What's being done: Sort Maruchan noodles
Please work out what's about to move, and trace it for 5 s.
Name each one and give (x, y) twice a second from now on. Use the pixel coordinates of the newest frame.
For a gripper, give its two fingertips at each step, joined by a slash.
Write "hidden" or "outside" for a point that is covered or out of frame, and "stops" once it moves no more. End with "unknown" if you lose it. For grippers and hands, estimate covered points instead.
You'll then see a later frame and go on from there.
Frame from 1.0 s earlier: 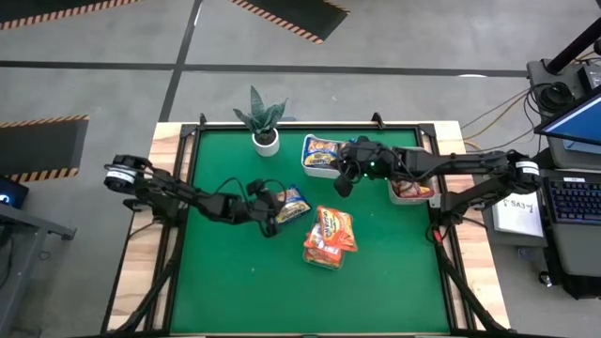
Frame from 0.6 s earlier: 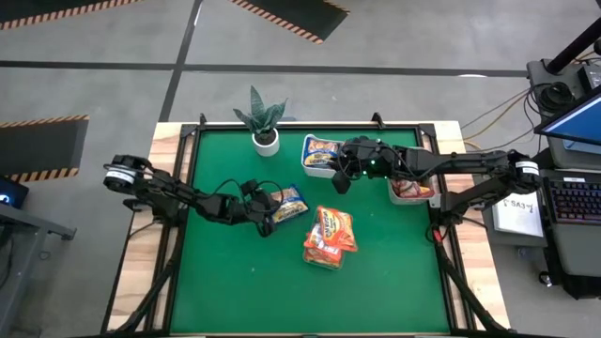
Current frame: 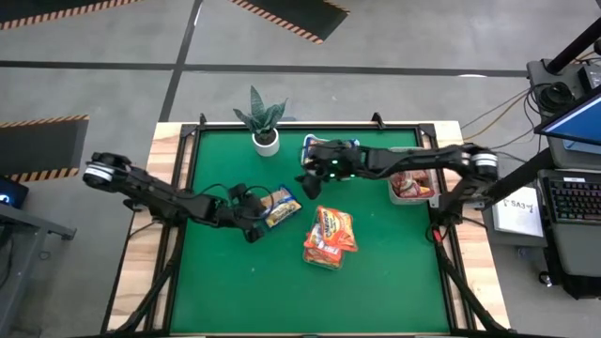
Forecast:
blue noodle packet: (279, 207) (276, 208) (272, 208) (270, 209) (269, 209) (278, 195) (303, 161) (316, 148) (320, 149) (323, 149) (324, 150)
robot's left gripper: (267, 209)/(267, 209) (267, 213)/(267, 213) (265, 216)/(265, 216) (265, 216)/(265, 216) (264, 218)/(264, 218) (257, 204)/(257, 204) (254, 195)/(254, 195) stops
robot's right gripper: (297, 176)/(303, 166) (285, 189)/(291, 179) (283, 198)/(289, 188) (274, 206)/(278, 197) (275, 203)/(275, 201) (278, 194)/(278, 194) (315, 141)/(315, 141) (323, 142)/(323, 142) (332, 145)/(332, 145) (330, 144)/(337, 142) (329, 130)/(334, 128)

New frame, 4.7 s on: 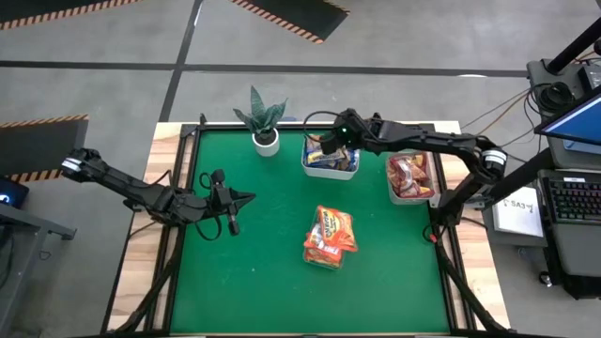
robot's left gripper: (256, 196)/(256, 196) (256, 196)/(256, 196) (256, 195)/(256, 195) (257, 200)/(257, 200) (243, 197)/(243, 197) (227, 186)/(227, 186) (216, 161)/(216, 161) stops
robot's right gripper: (332, 136)/(339, 133) (326, 135)/(327, 134) (327, 139)/(327, 139) (336, 165)/(336, 165) (370, 190)/(370, 190) (385, 192)/(385, 192) (381, 196)/(381, 196) stops

